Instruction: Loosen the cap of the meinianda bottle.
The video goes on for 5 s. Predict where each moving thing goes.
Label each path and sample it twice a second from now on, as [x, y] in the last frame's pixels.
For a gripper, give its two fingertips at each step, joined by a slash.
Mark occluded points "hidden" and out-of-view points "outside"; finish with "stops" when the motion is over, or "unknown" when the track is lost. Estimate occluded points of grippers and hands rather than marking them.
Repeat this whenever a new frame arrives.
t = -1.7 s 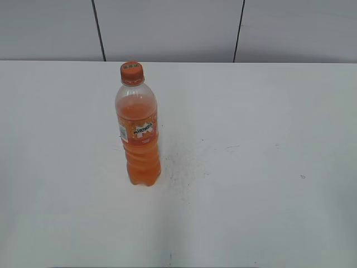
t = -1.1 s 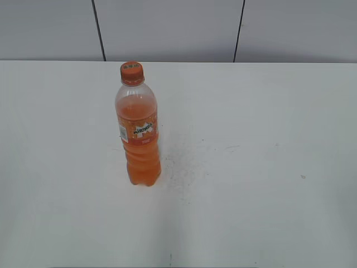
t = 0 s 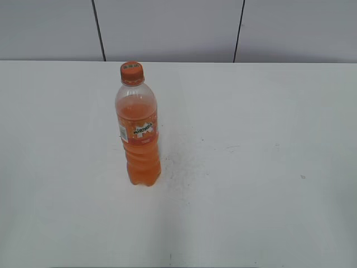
robot's left gripper: outside outside outside outside outside outside outside/[17, 68] [49, 106]/[57, 118] [98, 134]/[102, 152] [129, 140]/[131, 159] [133, 142]/[138, 159]

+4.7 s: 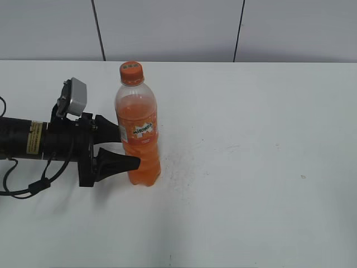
robot's left gripper: [133, 141]/[136, 159] [134, 139]/[138, 156] [147, 143]/[151, 162] [146, 145]/[150, 160] [146, 145]/[150, 160] [147, 145]/[150, 162] stops
robot's right gripper: outside outside outside outside outside outside outside [298, 29]/[330, 14] [161, 34]/[192, 16] [122, 62]/[153, 42] [126, 73]/[155, 56]

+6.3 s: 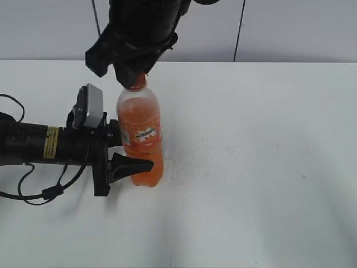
robot's right gripper: [129, 80]/[141, 68] [139, 77]/[134, 65] [138, 75]/[133, 63] [121, 52]/[150, 37] [116, 66]/[147, 56] [124, 82]/[151, 72] [130, 83]/[143, 72] [140, 84]/[134, 67] [141, 88]/[132, 59] [120, 56]/[149, 31] [112, 60]/[151, 50]

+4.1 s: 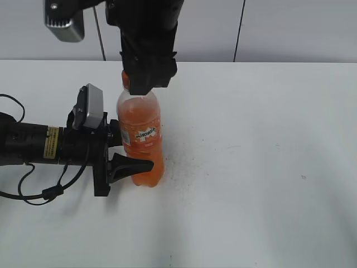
robot's right gripper: [140, 86]/[132, 52] [117, 50]/[155, 35] [114, 68]/[152, 58] [118, 77]/[149, 68] [126, 77]/[143, 71] [137, 81]/[136, 64] [142, 79]/[137, 62] [132, 66]/[141, 33] [115, 49]/[153, 40] [119, 80]/[154, 69] [118, 79]/[148, 70]

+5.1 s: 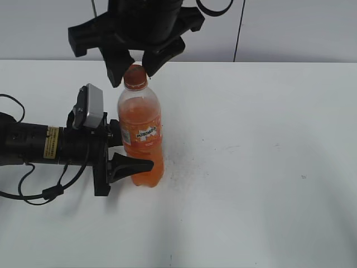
robot's right gripper: [117, 78]/[146, 69] [128, 77]/[145, 70] [140, 76]/[138, 63] [140, 78]/[136, 62] [111, 49]/[139, 32] [121, 75]/[151, 61] [124, 75]/[142, 68] [128, 79]/[138, 65] [135, 78]/[130, 63] [129, 78]/[126, 51] [121, 56]/[153, 45]

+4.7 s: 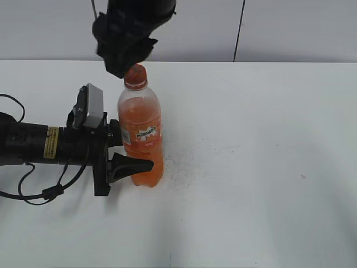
robot's right gripper: [122, 69]/[133, 42] [121, 62]/[153, 51] [123, 81]/[145, 73] [129, 86]/[137, 71] [134, 89]/[130, 72] [139, 93]/[131, 68] [135, 66]/[140, 35] [121, 50]/[154, 37] [118, 79]/[145, 68] [124, 80]/[142, 73] [135, 83]/[136, 67]

